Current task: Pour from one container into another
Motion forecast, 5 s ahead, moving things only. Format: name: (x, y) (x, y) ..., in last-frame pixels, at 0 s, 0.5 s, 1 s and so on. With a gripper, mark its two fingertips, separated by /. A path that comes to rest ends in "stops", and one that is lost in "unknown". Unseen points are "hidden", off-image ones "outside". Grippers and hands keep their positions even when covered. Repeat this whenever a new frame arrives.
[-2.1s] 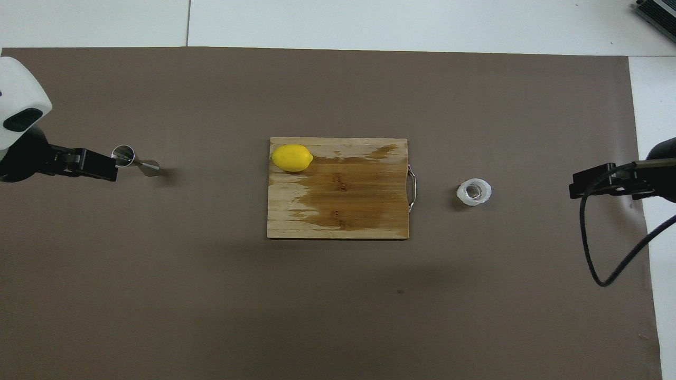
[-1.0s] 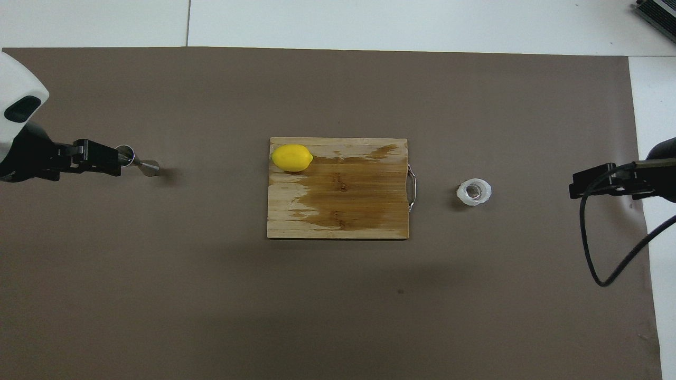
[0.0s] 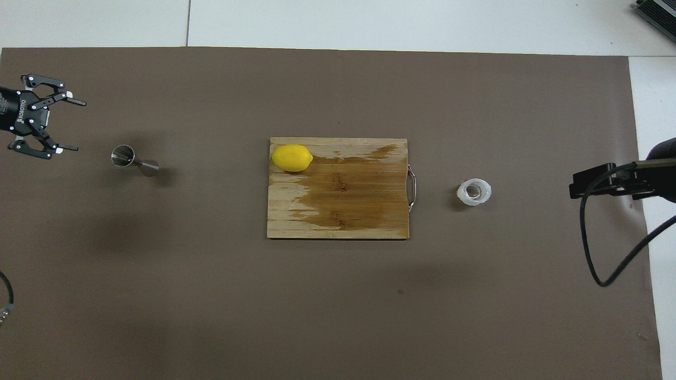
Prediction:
steel jigger: (133, 160) (133, 160) (133, 160) (133, 160) (132, 159) (131, 156) (136, 145) (196, 128) (228, 122) (300, 132) (337, 151)
robot's left gripper: (81, 106)/(73, 147) (104, 126)/(103, 164) (125, 150)/(129, 186) (127, 147)/(137, 182) (135, 145)/(145, 177) (142, 153)/(145, 162) (144, 142)/(148, 151) (206, 129)/(209, 139) (265, 124)/(269, 135) (314, 136)/(319, 147) (345, 161)/(351, 170)

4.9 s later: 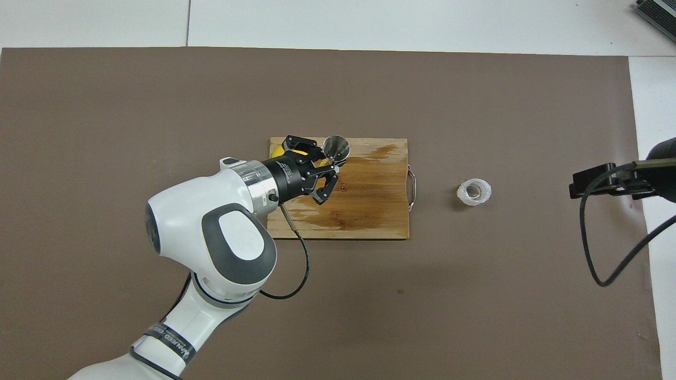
steel jigger: (336, 149) (346, 163) (341, 164) (344, 162) (346, 161) (355, 176) (356, 178) (354, 182) stops
robot's left gripper: (341, 155)/(346, 164) (345, 169)/(350, 176) (337, 163)/(342, 171) (339, 156)/(344, 165) (348, 162)/(353, 170) (354, 173)/(359, 180) (356, 175)/(361, 182) (350, 170)/(362, 189) (337, 162)/(356, 195) (334, 160)/(348, 196) (327, 153)/(333, 190)
robot's right gripper: (633, 192)/(575, 191) (633, 192)/(575, 191) (633, 192)/(575, 191) (633, 192)/(575, 191) (633, 192)/(575, 191) (633, 192)/(575, 191) (633, 192)/(575, 191) (633, 192)/(575, 191) (633, 201)/(574, 200) (644, 184)/(589, 199) (637, 164)/(607, 204)

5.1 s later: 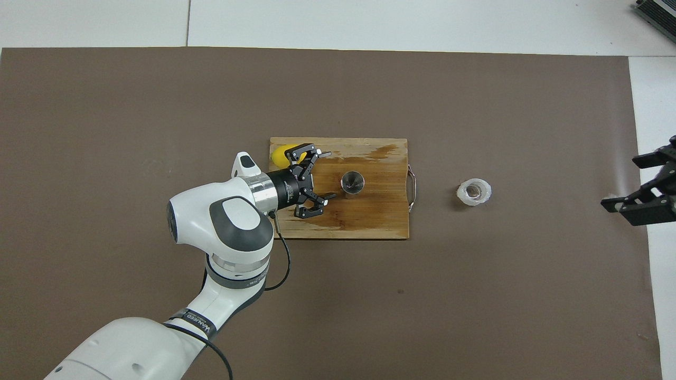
small clear cup: (474, 192) (474, 192) (474, 192) (474, 192) (474, 192) (473, 191) (470, 186) (441, 160) (406, 157) (385, 170) (380, 175)
robot's left gripper: (328, 152)/(331, 190) (320, 150)/(310, 187) (285, 166)/(252, 188) (219, 165)/(176, 172) (140, 168)/(91, 166) (85, 174)/(30, 171) (81, 177)/(26, 174) (80, 181)/(24, 179) (81, 188)/(26, 183) (90, 190)/(35, 184) (86, 190)/(31, 184)
robot's right gripper: (632, 162)/(610, 206) (563, 167)/(562, 210) (513, 164)/(515, 203) (483, 168)/(485, 205) (470, 171)/(473, 207) (463, 175)/(465, 204) (457, 176)/(458, 194) (428, 153)/(426, 172) (405, 152)/(403, 173) (387, 164)/(388, 185) (381, 163)/(387, 184)

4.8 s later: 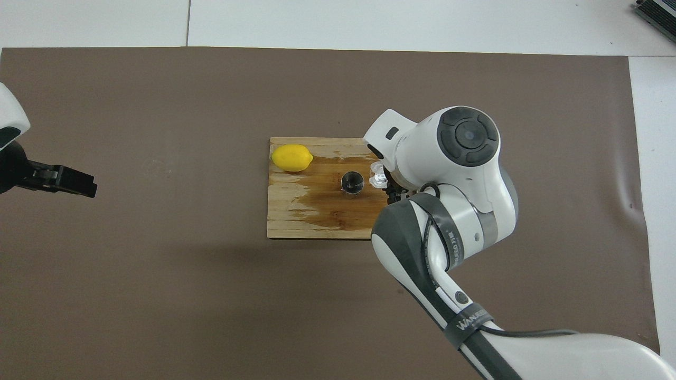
small clear cup: (380, 175) hidden hidden hidden hidden hidden (381, 161) (436, 146) (489, 176) (485, 190) (485, 187)
robot's right gripper: (381, 166)/(386, 187) (378, 160)/(384, 181) (372, 164)/(378, 185) (372, 164)/(378, 185) (372, 164)/(379, 185) (373, 158)/(378, 179) (374, 148)/(376, 170) (428, 136)/(428, 158) (478, 168)/(477, 188) (472, 181)/(472, 199) (482, 167)/(481, 204)

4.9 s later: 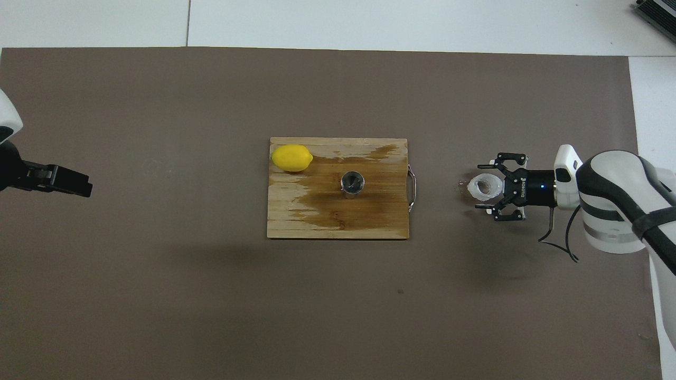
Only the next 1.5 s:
robot's right gripper: (478, 169)/(476, 205) (496, 167)/(491, 206) (509, 178)/(493, 210) (518, 198)/(480, 210)

